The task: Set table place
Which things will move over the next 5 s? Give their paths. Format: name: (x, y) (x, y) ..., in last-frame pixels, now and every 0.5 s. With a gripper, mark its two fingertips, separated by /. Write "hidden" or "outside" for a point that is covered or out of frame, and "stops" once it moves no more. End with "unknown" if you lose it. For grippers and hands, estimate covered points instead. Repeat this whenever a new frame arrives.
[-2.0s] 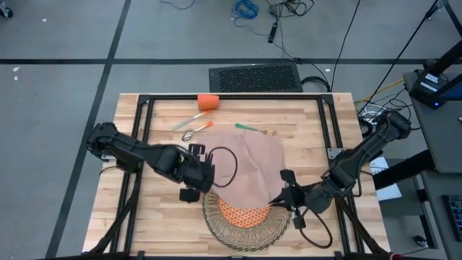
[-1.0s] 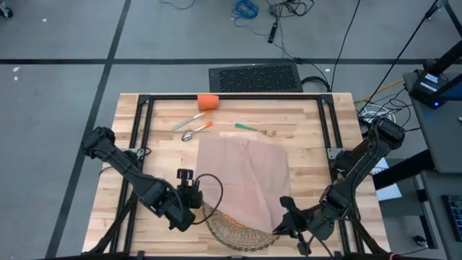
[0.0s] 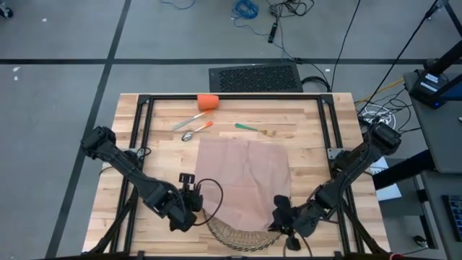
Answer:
pink cloth napkin: (245, 181) (244, 174) (243, 170) (243, 167) stops
robot's left gripper: (195, 198)/(195, 198) (199, 173)/(199, 173) (203, 154)/(203, 154) (204, 145)/(204, 145) (204, 143)/(204, 143) (203, 145)/(203, 145) (206, 142)/(206, 143) (204, 135)/(204, 142) (203, 157)/(203, 165) (208, 168)/(207, 175) (219, 169)/(219, 176)
robot's right gripper: (268, 230)/(268, 230) (269, 200)/(269, 200) (267, 175)/(267, 175) (268, 155)/(268, 155) (267, 145)/(267, 145) (268, 142)/(268, 142) (269, 144)/(270, 142) (270, 150)/(271, 143) (279, 167)/(279, 161) (280, 184)/(280, 177) (285, 196)/(286, 188)

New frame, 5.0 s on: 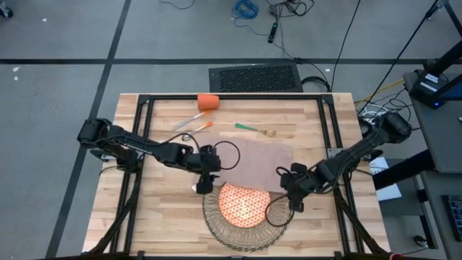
robot's left gripper: (219, 169)/(219, 176) (220, 169)/(220, 177) (222, 169)/(222, 177) (224, 169)/(224, 177) (233, 173)/(232, 181) (246, 176)/(245, 184) (262, 175)/(262, 183) (263, 167)/(265, 175) (262, 167)/(265, 175) (262, 163)/(266, 170) (261, 161)/(264, 167)
robot's right gripper: (285, 196)/(286, 188) (286, 195)/(287, 188) (287, 194)/(289, 188) (288, 190)/(288, 190) (279, 190)/(279, 190) (270, 184)/(270, 184) (268, 179)/(268, 179) (269, 173)/(269, 173) (265, 169)/(265, 169) (263, 166)/(263, 166) (266, 169)/(266, 169)

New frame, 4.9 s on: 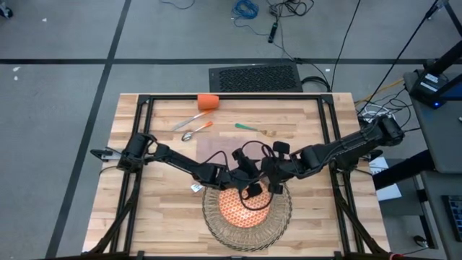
pink cloth napkin: (239, 163) (239, 163) (238, 161) (237, 159) (236, 159) (234, 161) (232, 162) (230, 161) (233, 157) (245, 137) (245, 142)
robot's left gripper: (261, 160)/(264, 167) (262, 167)/(262, 167) (257, 165)/(257, 165) (245, 159)/(245, 159) (243, 166)/(243, 166) (243, 169)/(243, 169) (243, 172)/(243, 172) (239, 167)/(239, 167) (230, 152)/(230, 152) (227, 117)/(227, 117) (227, 126)/(227, 126)
robot's right gripper: (265, 168)/(265, 168) (268, 174)/(268, 174) (268, 178)/(269, 170) (270, 177)/(272, 168) (266, 169)/(269, 161) (260, 166)/(263, 158) (255, 164)/(257, 157) (253, 166)/(253, 166) (255, 151)/(255, 151) (266, 119)/(266, 119) (269, 130)/(269, 130)

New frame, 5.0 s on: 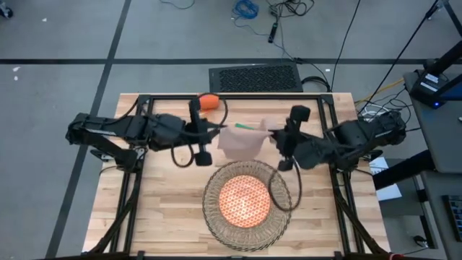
pink cloth napkin: (245, 142) (254, 173) (270, 193) (264, 190) (257, 182) (249, 174) (245, 172) (243, 168) (242, 161) (244, 156) (246, 152)
robot's left gripper: (227, 126)/(227, 126) (219, 154)/(219, 154) (218, 179)/(218, 179) (229, 170)/(228, 180) (235, 175)/(236, 181) (230, 170)/(232, 175) (229, 169)/(232, 173) (229, 169)/(232, 173) (231, 169)/(233, 173) (233, 169)/(235, 173) (234, 167)/(236, 171)
robot's right gripper: (269, 130)/(269, 130) (275, 162)/(275, 162) (279, 177)/(279, 177) (278, 180)/(278, 180) (269, 171)/(269, 171) (259, 159)/(259, 159) (255, 156)/(255, 156) (253, 149)/(253, 149) (252, 144)/(252, 144) (256, 135)/(256, 135) (259, 131)/(259, 131)

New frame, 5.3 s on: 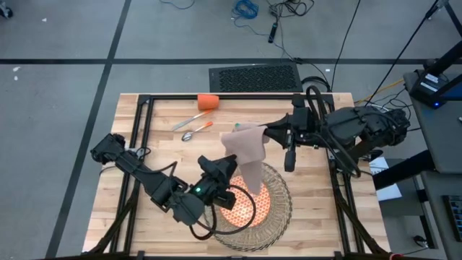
pink cloth napkin: (246, 152) (248, 145) (247, 155) (245, 154) (244, 154) (243, 155) (243, 159) (243, 168) (238, 173) (233, 170) (227, 168)
robot's left gripper: (237, 158)/(238, 163) (238, 149)/(239, 154) (238, 146)/(239, 150) (238, 146)/(239, 150) (234, 152)/(235, 157) (236, 147)/(237, 152) (240, 151)/(240, 152) (236, 163)/(236, 163) (213, 152)/(213, 152) (214, 145)/(214, 145) (220, 139)/(220, 139)
robot's right gripper: (258, 128)/(258, 128) (258, 124)/(258, 124) (254, 132)/(254, 132) (252, 136)/(252, 136) (252, 133)/(252, 133) (248, 139)/(248, 139) (244, 144)/(244, 144) (247, 146)/(247, 146) (258, 154)/(258, 154) (254, 164)/(254, 161) (255, 170)/(256, 162)

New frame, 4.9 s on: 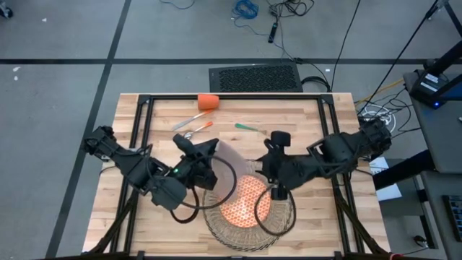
pink cloth napkin: (228, 168) (228, 169) (231, 168) (234, 160) (236, 156) (239, 157) (248, 155) (244, 153) (240, 150) (237, 150) (236, 152)
robot's left gripper: (219, 140)/(219, 140) (226, 138)/(226, 138) (234, 141)/(234, 141) (235, 126)/(235, 126) (231, 123)/(231, 123) (249, 126)/(249, 126) (251, 123)/(251, 123) (244, 121)/(244, 121) (240, 122)/(240, 122) (240, 125)/(240, 125) (237, 127)/(237, 127)
robot's right gripper: (256, 170)/(257, 161) (242, 173)/(243, 166) (234, 176)/(237, 171) (235, 175)/(242, 169) (229, 155)/(237, 150) (230, 162)/(238, 157) (232, 159)/(237, 155) (233, 149)/(239, 145) (231, 144)/(240, 138) stops

